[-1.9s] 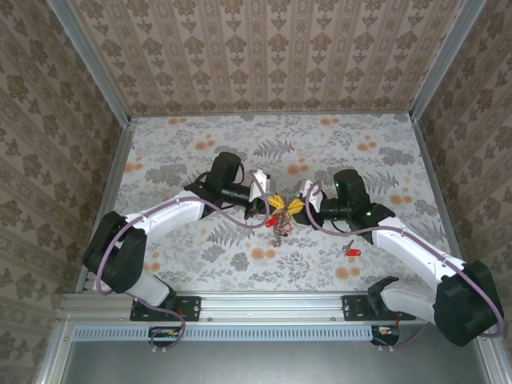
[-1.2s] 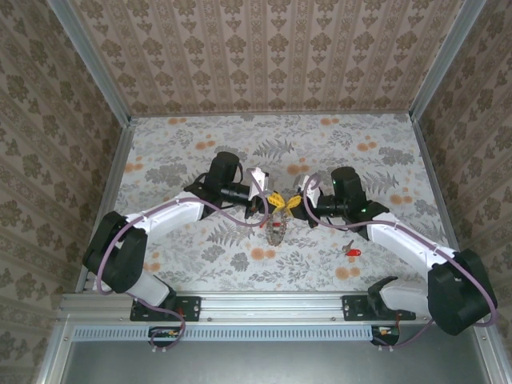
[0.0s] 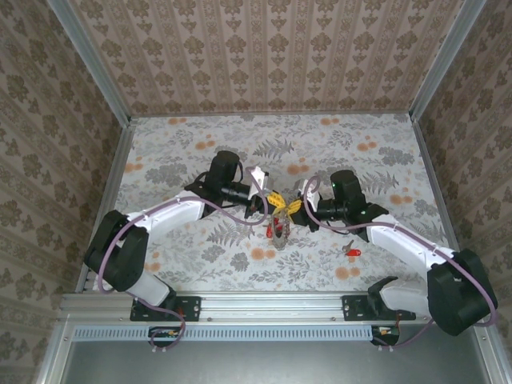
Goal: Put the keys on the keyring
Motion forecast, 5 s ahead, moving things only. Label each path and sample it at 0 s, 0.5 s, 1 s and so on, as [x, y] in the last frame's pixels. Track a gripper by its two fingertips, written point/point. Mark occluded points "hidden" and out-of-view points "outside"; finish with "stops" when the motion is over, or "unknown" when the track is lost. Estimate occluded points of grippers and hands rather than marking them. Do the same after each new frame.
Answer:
metal keyring disc with keys: [280, 229] [288, 229] [285, 234] [283, 242] [284, 246] [284, 245] [284, 245] [283, 245] [281, 246] [280, 246] [281, 214]
robot's left gripper: [285, 207]/[285, 207] [281, 210]/[281, 210] [284, 213]/[284, 213] [296, 223]/[296, 223] [303, 227]/[303, 230] [294, 212]/[295, 218] [247, 216]/[262, 223] [233, 233]/[249, 232] [255, 240]/[264, 239] [262, 236]/[268, 234] [241, 210]/[259, 203]
robot's right gripper: [285, 213]/[285, 211] [290, 213]/[290, 212] [296, 215]/[299, 209] [327, 195]/[340, 191] [329, 203]/[341, 206] [309, 224]/[320, 226] [294, 227]/[305, 226] [292, 232]/[301, 231] [289, 235]/[297, 234] [290, 240]/[293, 241] [294, 210]/[295, 210]

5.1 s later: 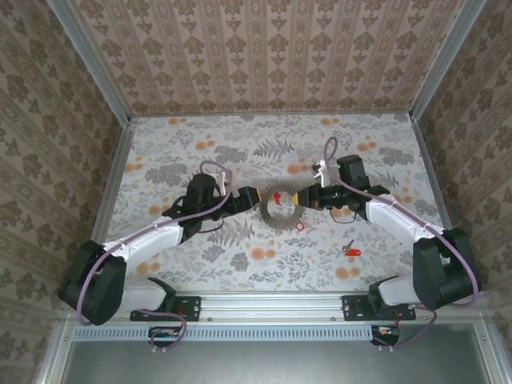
metal keyring disc with keys: [282, 206] [277, 192] [274, 179] [274, 171] [275, 170] [276, 172] [276, 172] [276, 170] [276, 169] stops
robot's left gripper: [242, 203]/[259, 196] [252, 185]/[262, 180] [257, 172]/[257, 172] [255, 160]/[255, 160] [257, 158]/[257, 158] [258, 159]/[258, 159] [259, 160]/[259, 160] [259, 158]/[259, 158] stops
robot's right gripper: [293, 200]/[294, 201] [287, 182]/[288, 182] [288, 178]/[290, 179] [310, 189]/[316, 185] [291, 213]/[294, 207] [287, 208]/[291, 201] [288, 205]/[291, 199] [294, 209]/[296, 205] [290, 208]/[292, 203] [290, 203]/[294, 197] [290, 197]/[293, 192]

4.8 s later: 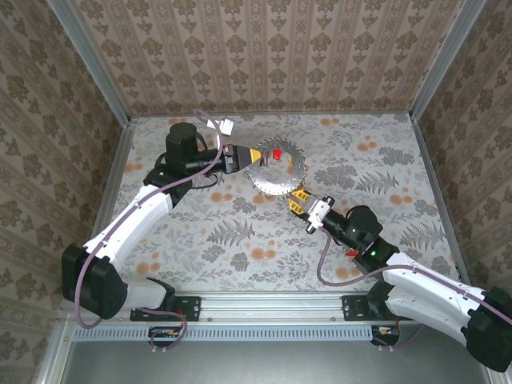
metal keyring disc with keys: [277, 166] [277, 166] [277, 166] [277, 165] [275, 164] [273, 165] [273, 166] [277, 170] [288, 191] [299, 212] [286, 224]
robot's left gripper: [258, 155]/[258, 155] [258, 154]/[258, 154] [258, 154]/[258, 154] [258, 154]/[258, 154] [255, 159]/[255, 159] [254, 163]/[254, 162] [254, 162]/[254, 162] [255, 162]/[255, 162] [256, 176]/[261, 172] [248, 192]/[259, 187] [258, 196]/[267, 197]
robot's right gripper: [289, 199]/[292, 193] [290, 196]/[295, 189] [290, 193]/[294, 188] [293, 189]/[293, 188] [295, 187]/[296, 186] [295, 184]/[295, 183] [296, 185]/[297, 185] [297, 182]/[297, 181] [296, 178]/[297, 178] [297, 189]/[298, 189] [289, 208]/[290, 208]

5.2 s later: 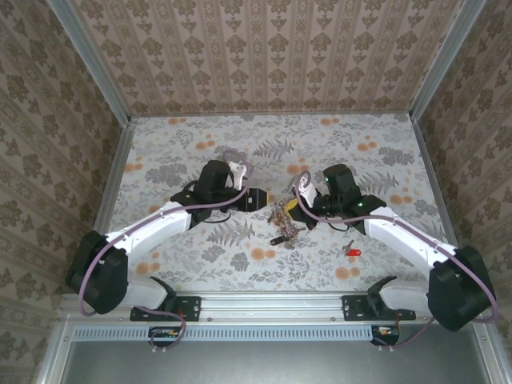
metal keyring disc with keys: [286, 223] [278, 229] [277, 223] [276, 229] [275, 235] [276, 236] [278, 236] [279, 235] [280, 233] stops
robot's left gripper: [259, 198]/[268, 199] [259, 207]/[264, 208] [263, 206]/[268, 206] [255, 201]/[261, 207] [261, 207]/[264, 217] [268, 211]/[270, 223] [272, 215]/[273, 220] [273, 217]/[273, 217] [274, 216]/[274, 216] [274, 211]/[275, 214] [273, 210]/[274, 214]
robot's right gripper: [285, 210]/[285, 210] [279, 214]/[279, 213] [277, 204]/[277, 204] [278, 210]/[278, 209] [276, 219]/[276, 218] [276, 218]/[276, 218] [276, 218]/[276, 218] [276, 217]/[275, 216] [278, 217]/[278, 216] [278, 214]/[278, 213] [277, 212]/[277, 211]

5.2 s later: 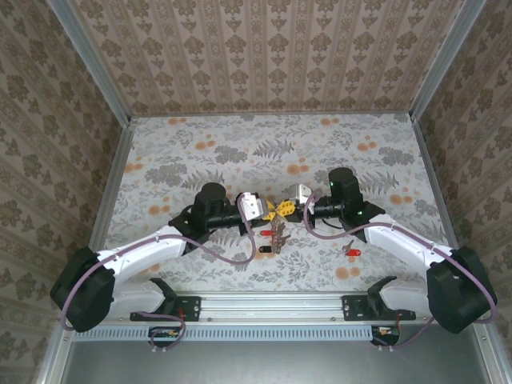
robot's right gripper: [277, 212]/[277, 211] [277, 211]/[277, 210] [286, 211]/[289, 200] [343, 203]/[355, 208] [344, 241]/[355, 246] [342, 250]/[348, 252] stops

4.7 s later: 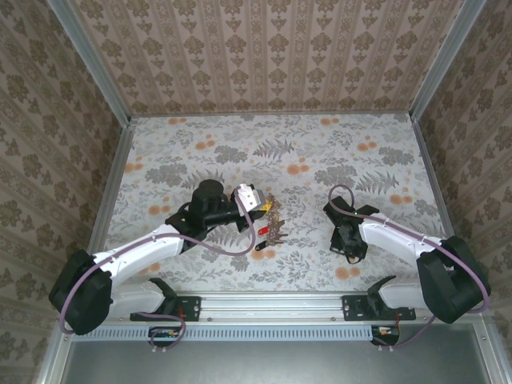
key with red tag: hidden hidden hidden hidden [313, 222] [302, 219] [287, 216] [279, 212] [277, 210] stops
robot's right gripper: [344, 252]/[346, 252] [344, 251]/[347, 252] [345, 252]/[347, 252] [334, 231]/[334, 232] [312, 218]/[312, 218] [300, 215]/[300, 214] [282, 213]/[283, 212] [275, 209]/[275, 208] [274, 205]/[274, 205] [275, 202]/[276, 201] [276, 201]/[276, 201]

